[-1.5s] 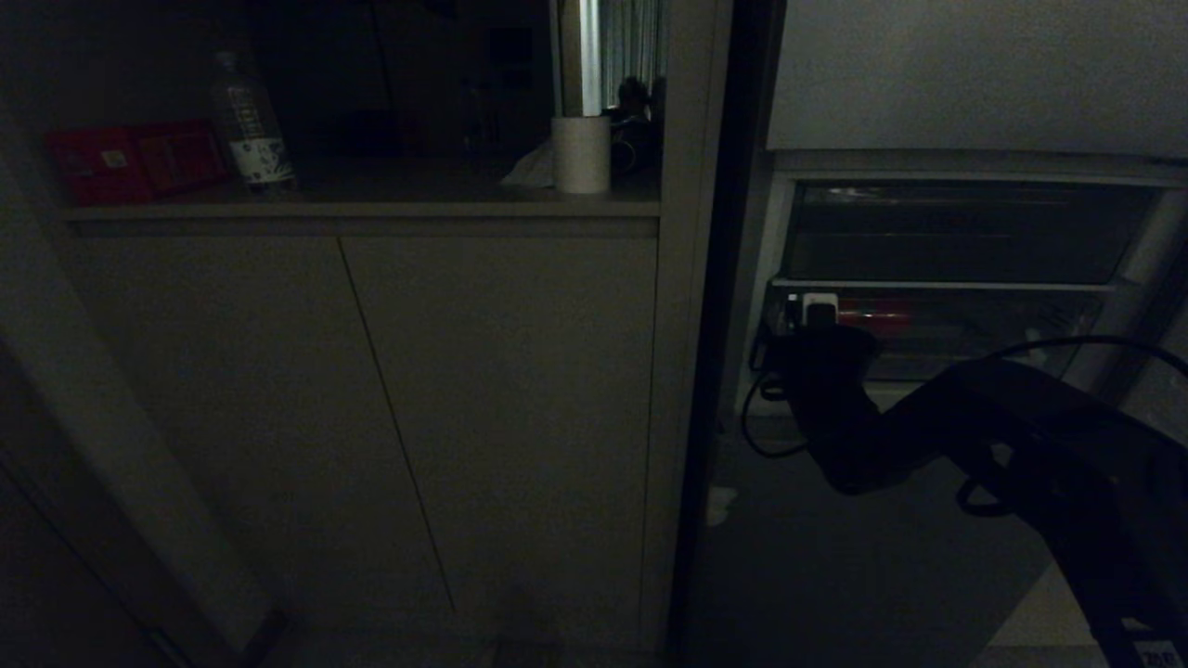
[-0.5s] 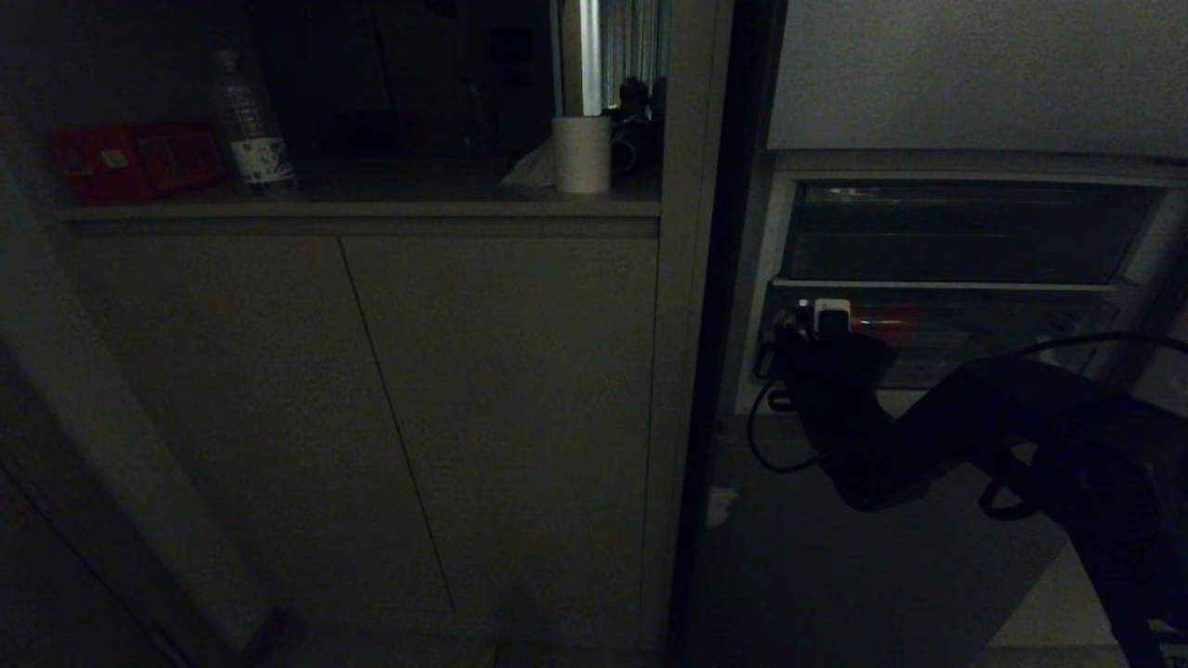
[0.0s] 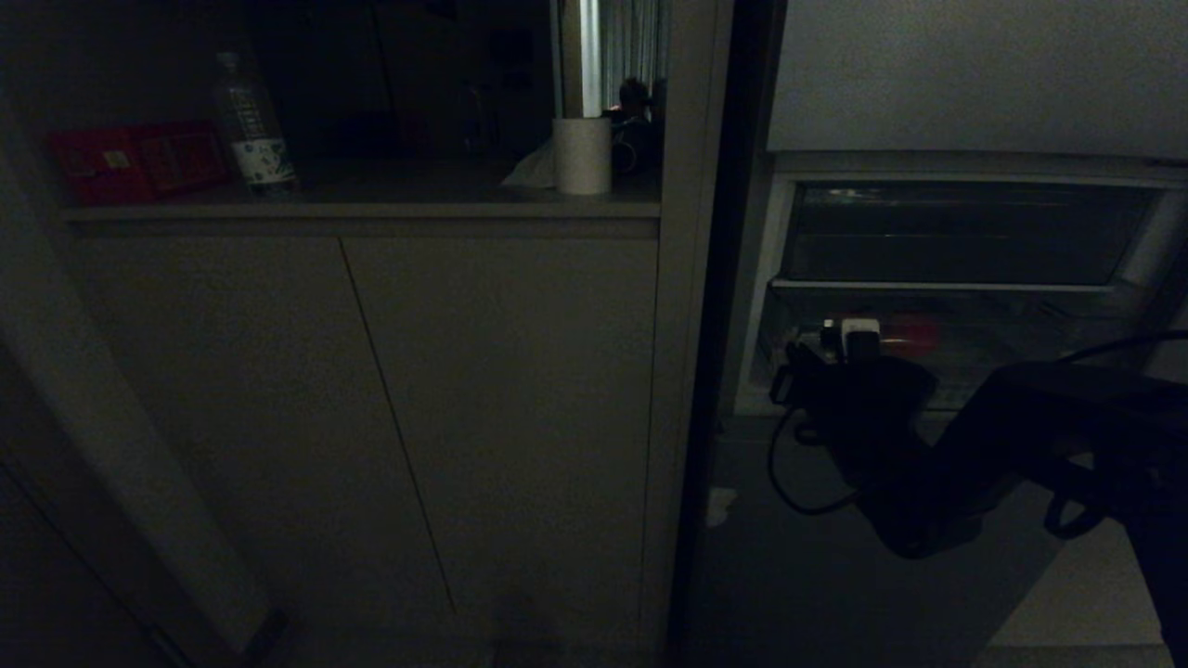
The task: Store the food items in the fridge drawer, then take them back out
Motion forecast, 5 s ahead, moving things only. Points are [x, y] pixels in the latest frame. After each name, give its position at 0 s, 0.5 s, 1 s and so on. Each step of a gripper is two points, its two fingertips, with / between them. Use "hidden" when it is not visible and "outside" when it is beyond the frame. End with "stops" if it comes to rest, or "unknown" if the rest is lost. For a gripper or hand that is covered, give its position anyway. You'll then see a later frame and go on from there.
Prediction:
clear plastic fridge drawer: [950, 351] [955, 356] [961, 361] [965, 366] [965, 366] [965, 366] [965, 366] [965, 366] [965, 367] [975, 381] [985, 392]
red tomato: [854, 334] [861, 341] [868, 348] [874, 354] [873, 353] [872, 353] [872, 353] [872, 353] [874, 354] [890, 372] [903, 388]
red tomato: [911, 336] [922, 344] [933, 352] [943, 360] [941, 357] [941, 356] [941, 356] [941, 356] [941, 358] [963, 377] [982, 393]
black robot gripper: [787, 345]/[804, 343] [798, 367]/[819, 367] [810, 389]/[834, 390] [821, 411]/[850, 413] [828, 426]/[869, 428] [847, 403]/[912, 406] [870, 341]/[897, 340] [850, 311]/[864, 306] [835, 321]/[846, 315] [848, 348]/[857, 340] [884, 361]/[893, 352]

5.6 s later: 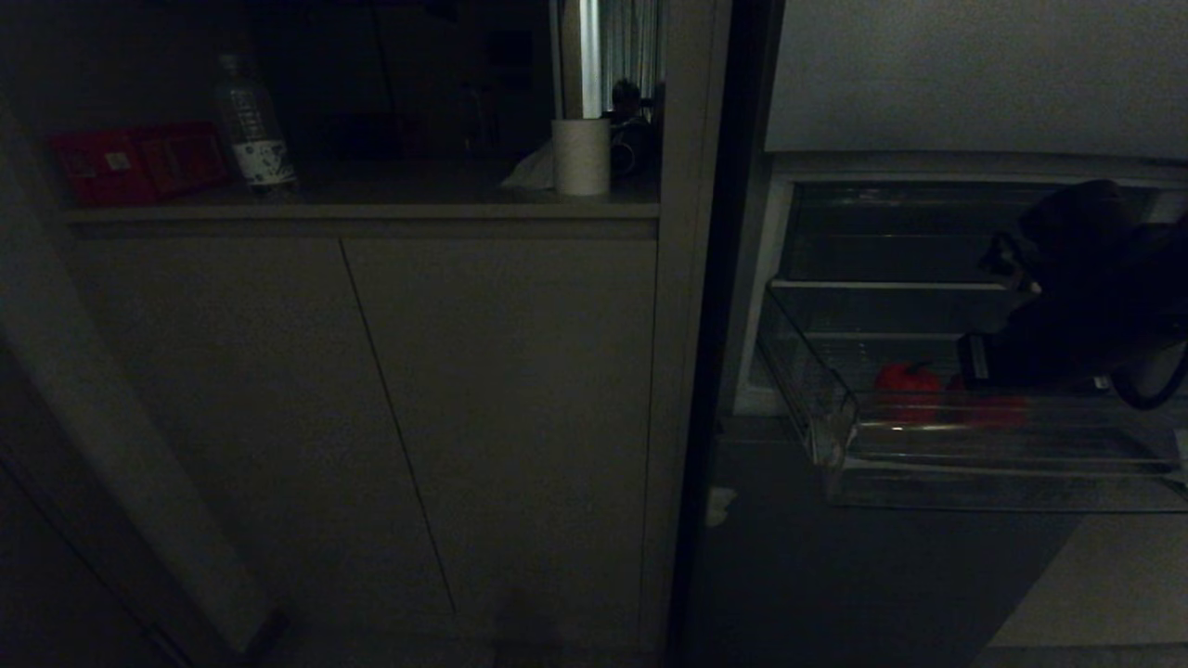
red tomato: [910, 393] [910, 393] [910, 393] [910, 393] [909, 394] [906, 395] [902, 397] [923, 354] [1002, 322] [1132, 338] hidden
black robot gripper: [915, 373]/[924, 364] [909, 371]/[919, 360] [900, 372]/[914, 360] [886, 379]/[912, 364] [872, 386]/[915, 369] [858, 389]/[914, 384] [867, 399]/[917, 390] [883, 354]/[933, 343] [957, 317]/[1004, 308] [1075, 327]/[1119, 315] outside

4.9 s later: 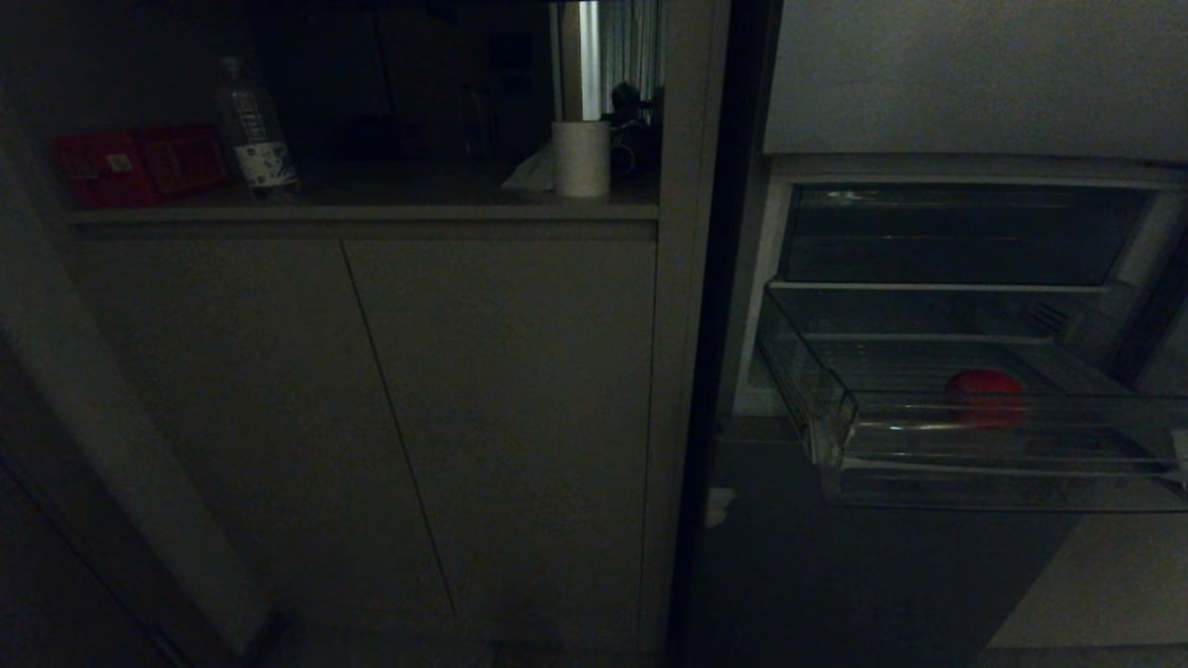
clear plastic fridge drawer: [988, 397] [988, 397] [988, 397] [988, 397] [988, 397] [988, 397] [988, 397] [985, 397] [839, 375] [669, 367] [575, 371]
red tomato: [988, 399] [988, 399] [988, 399] [988, 399] [988, 399] [988, 399] [988, 399] [982, 398] [839, 367] [685, 350] [601, 347]

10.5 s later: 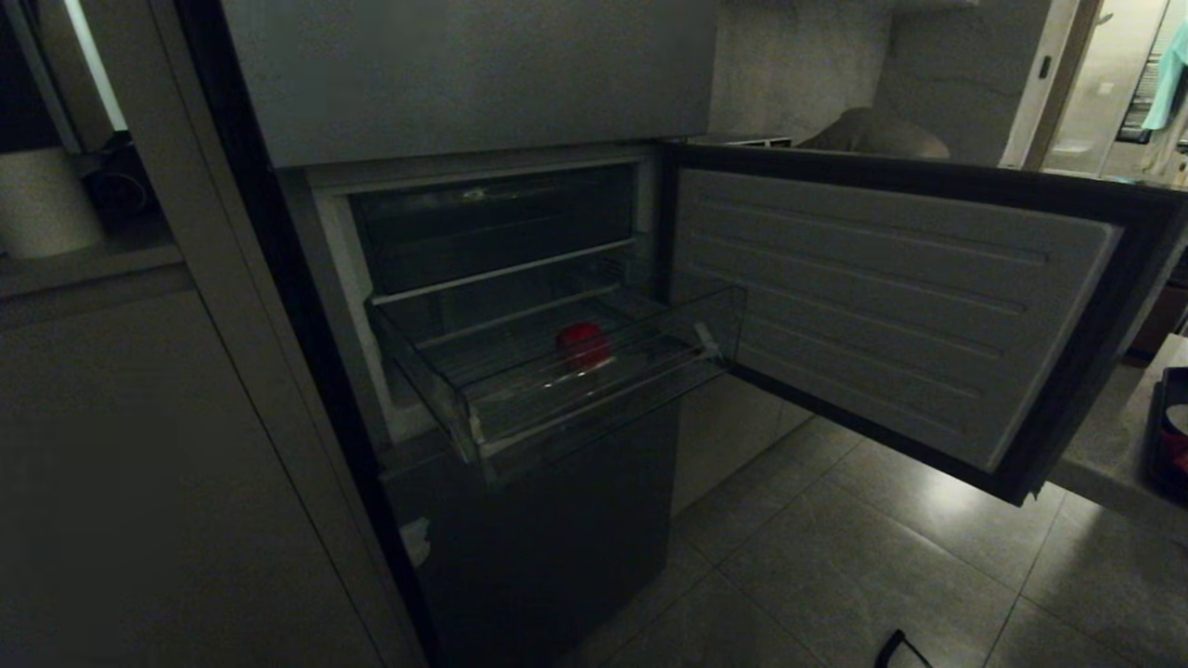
clear plastic fridge drawer: [555, 373] [555, 373] [555, 373] [555, 373] [553, 373] [635, 367] [789, 369] [874, 380] stops
red tomato: [583, 347] [583, 347] [583, 347] [583, 347] [581, 347] [656, 346] [792, 358] [871, 374] stops

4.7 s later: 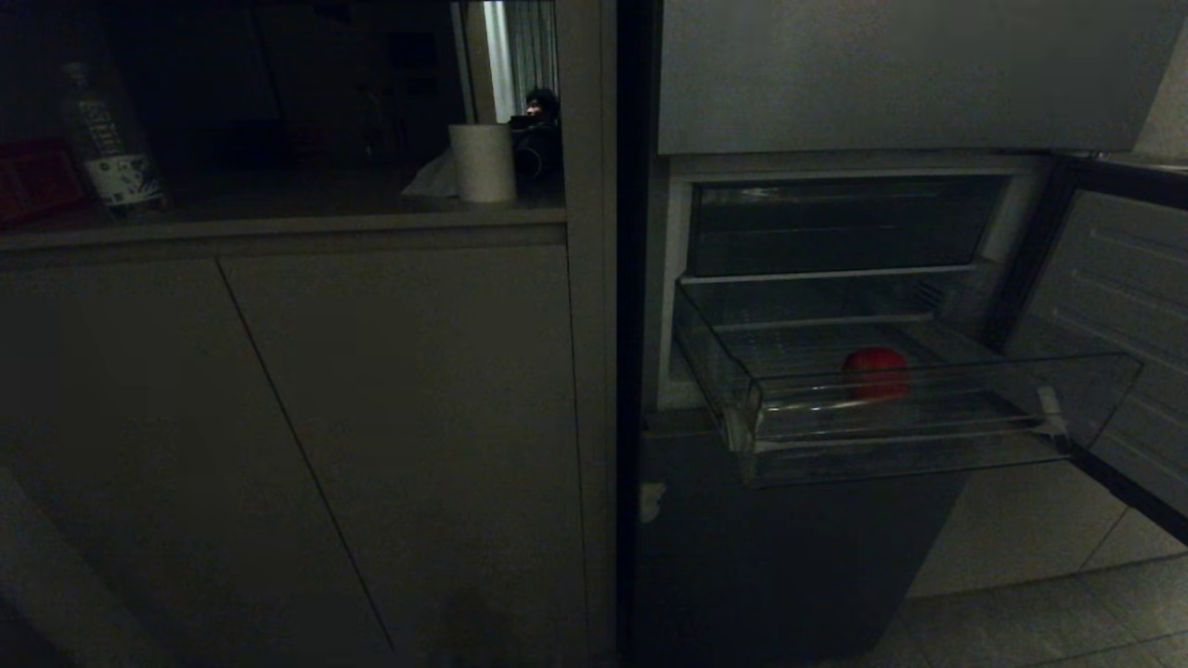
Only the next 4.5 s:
black robot gripper: outside outside outside outside outside outside outside [1101, 392]/[1107, 384] [1055, 393]/[1063, 386] [1078, 414]/[1085, 407]

